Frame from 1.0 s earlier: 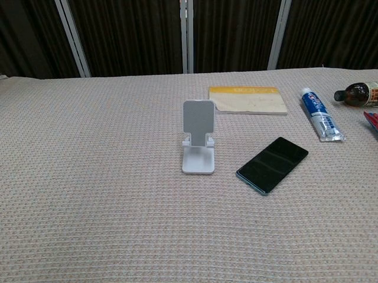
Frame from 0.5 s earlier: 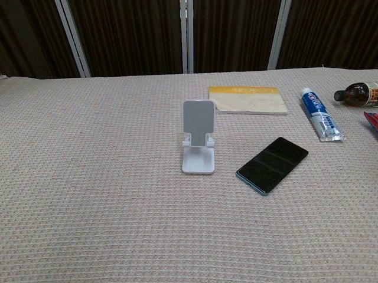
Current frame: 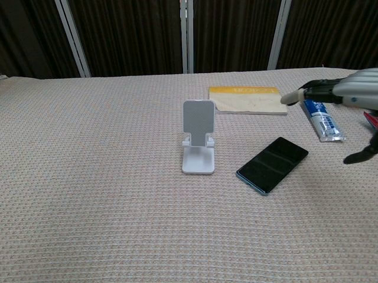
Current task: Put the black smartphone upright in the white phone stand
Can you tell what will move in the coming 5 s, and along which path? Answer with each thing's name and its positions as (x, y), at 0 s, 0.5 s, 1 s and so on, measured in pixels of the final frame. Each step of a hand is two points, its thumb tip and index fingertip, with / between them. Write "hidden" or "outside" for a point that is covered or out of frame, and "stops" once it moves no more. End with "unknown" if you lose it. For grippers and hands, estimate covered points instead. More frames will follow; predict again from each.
black smartphone: (273, 165) (273, 165) (273, 165) (275, 153) (268, 111) (229, 80) (200, 89) (202, 101) (201, 104) stops
silver robot hand: (344, 162)/(282, 101) (291, 175)/(232, 136) (290, 181)/(240, 154) (289, 171)/(247, 149) (283, 125)/(240, 104) (250, 92)/(196, 83) (223, 110)/(168, 112) (225, 124)/(174, 126) (225, 126)/(169, 127) (227, 123)/(156, 119) (298, 73)/(227, 33)

